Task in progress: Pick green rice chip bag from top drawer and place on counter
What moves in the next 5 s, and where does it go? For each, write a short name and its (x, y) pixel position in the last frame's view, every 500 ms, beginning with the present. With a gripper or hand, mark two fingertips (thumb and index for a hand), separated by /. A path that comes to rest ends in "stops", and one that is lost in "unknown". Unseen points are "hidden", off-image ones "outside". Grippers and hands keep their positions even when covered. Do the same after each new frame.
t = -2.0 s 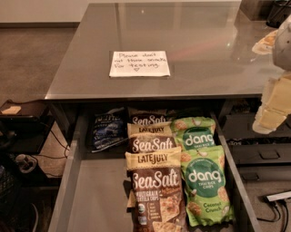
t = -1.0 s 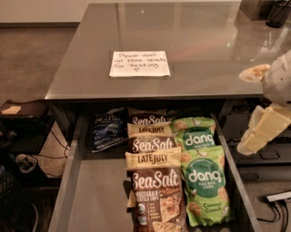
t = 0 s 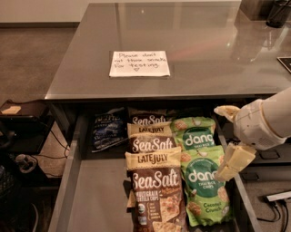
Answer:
green dang rice chip bag: (206, 186) (206, 186) (206, 186) (206, 186) (206, 187) (207, 189) (207, 190) (208, 200) stops
robot gripper: (215, 110)/(218, 179) (206, 120)/(211, 184) (200, 127)/(206, 188) (195, 135)/(202, 193) (194, 141)/(202, 196) (196, 146)/(205, 197) (196, 150)/(205, 194) (201, 159)/(205, 174) (207, 150)/(209, 156) (216, 140)/(217, 145) (227, 118)/(228, 122)
human hand: outside outside outside (19, 198)/(26, 209) (13, 200)/(20, 209) (5, 201)/(11, 210) outside outside outside outside outside

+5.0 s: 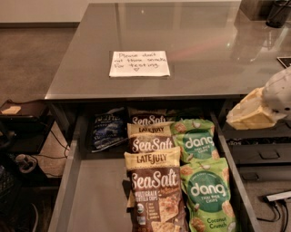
robot gripper: (227, 118)/(228, 122) (224, 107)/(223, 127) (221, 93)/(216, 160) (219, 96)/(216, 162) (215, 104)/(216, 169) (212, 114)/(218, 179) (211, 125)/(222, 189) (214, 133)/(226, 196) (214, 135)/(226, 197) (217, 139)/(231, 199) (223, 143)/(235, 200)

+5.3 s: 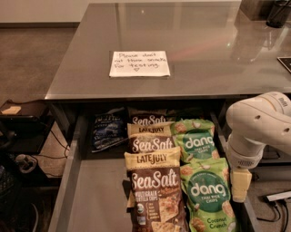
robot gripper: (227, 145)/(238, 200) (223, 144)/(234, 201) (218, 143)/(229, 201) (214, 142)/(226, 200) (218, 145)/(228, 202) (222, 146)/(230, 204) (220, 145)/(228, 203) (214, 143)/(223, 202) (208, 141)/(219, 200) (211, 142)/(221, 197) (214, 141)/(221, 192)

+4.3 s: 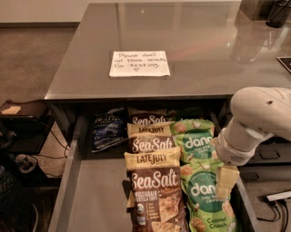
green dang rice chip bag: (209, 198) (209, 198) (209, 198) (209, 198) (209, 198) (209, 199) (210, 201) (211, 203) (214, 204) (217, 200) (216, 180)
green dang rice chip bag: (198, 152) (198, 152) (198, 152) (198, 152) (197, 152) (197, 153) (197, 157) (197, 160) stops
robot gripper: (210, 142)/(221, 199) (213, 142)/(221, 193) (213, 143)/(221, 192) (212, 144)/(220, 193) (210, 146)/(219, 193) (211, 149)/(220, 195) (211, 155)/(220, 196) (215, 164)/(219, 193) (221, 173)/(222, 191) (226, 177)/(227, 188) (229, 163)/(230, 172)

